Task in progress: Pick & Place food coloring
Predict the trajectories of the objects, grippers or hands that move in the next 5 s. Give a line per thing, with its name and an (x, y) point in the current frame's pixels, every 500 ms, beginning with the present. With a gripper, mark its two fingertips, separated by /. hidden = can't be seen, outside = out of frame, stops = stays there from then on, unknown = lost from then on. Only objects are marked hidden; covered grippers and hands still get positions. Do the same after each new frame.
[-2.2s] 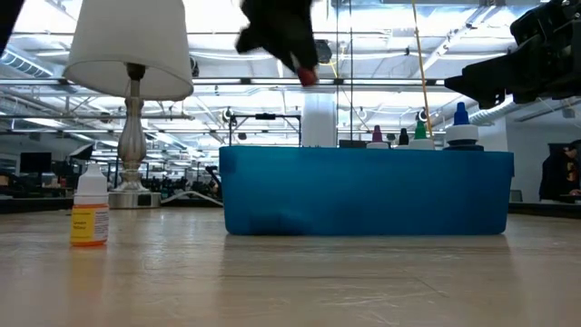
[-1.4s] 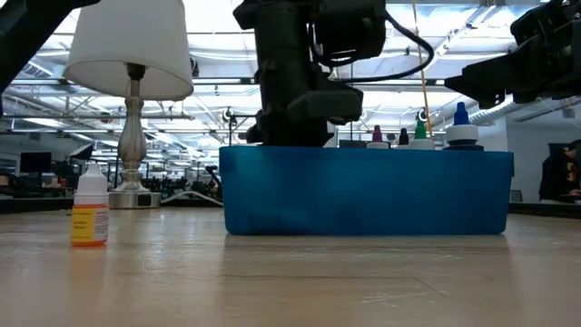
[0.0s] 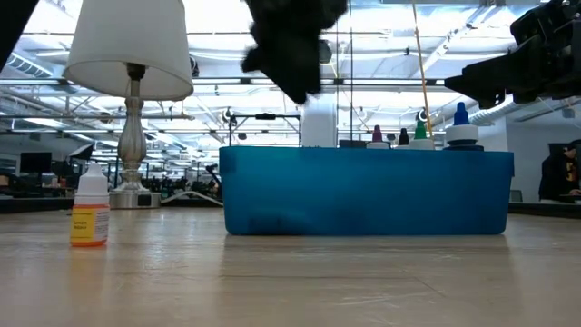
small yellow food coloring bottle: (90, 207) (90, 207) (90, 207) (81, 206) (82, 207) (81, 207) (80, 207) (79, 207) (161, 142) (296, 92) hidden
robot's left gripper: (310, 107)/(322, 99) (191, 56)/(193, 30) (103, 161)/(105, 162) (87, 221)/(89, 227) (90, 225)/(92, 231) (86, 216)/(87, 220) (89, 216)/(91, 220) (92, 216)/(93, 219) (142, 183)/(143, 183) (365, 12)/(370, 4) (352, 174)/(356, 172)

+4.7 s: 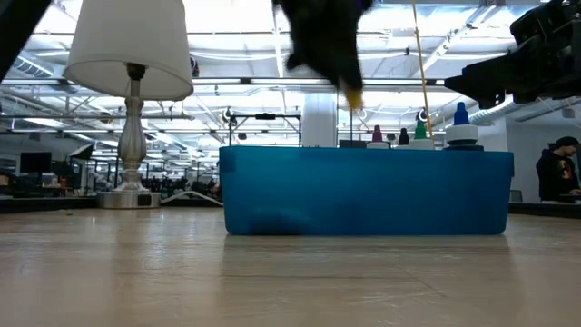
robot's left gripper: (359, 90)/(364, 87) (348, 199)/(352, 199) (348, 207)/(361, 205) (362, 139)/(377, 129) (208, 87)/(214, 83) (39, 121)/(51, 116) outside outside outside outside outside

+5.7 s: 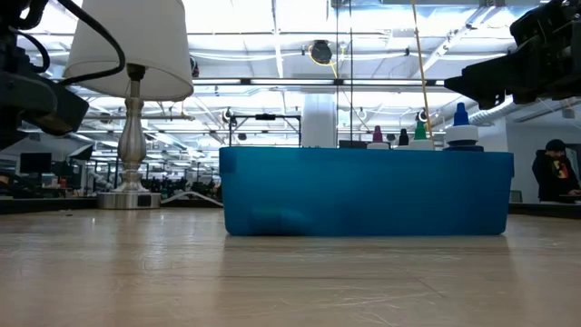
blue plastic bin: (366, 191) (366, 191) (362, 191) (341, 191) (333, 191) stops
robot's left gripper: outside (39, 184)/(43, 182) (255, 88)/(259, 83) (255, 199)/(260, 198) (256, 207)/(265, 205) (285, 169)/(294, 163) (280, 3)/outside (219, 95)/(219, 86) (170, 90)/(166, 81) (144, 88)/(139, 80) (145, 88)/(142, 81)

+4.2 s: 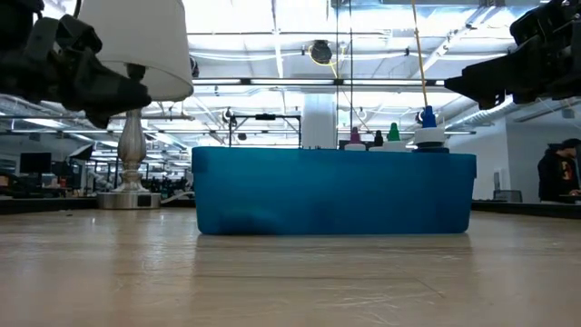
robot's left gripper: (156, 98)/(153, 90) (145, 86)/(141, 78) stops

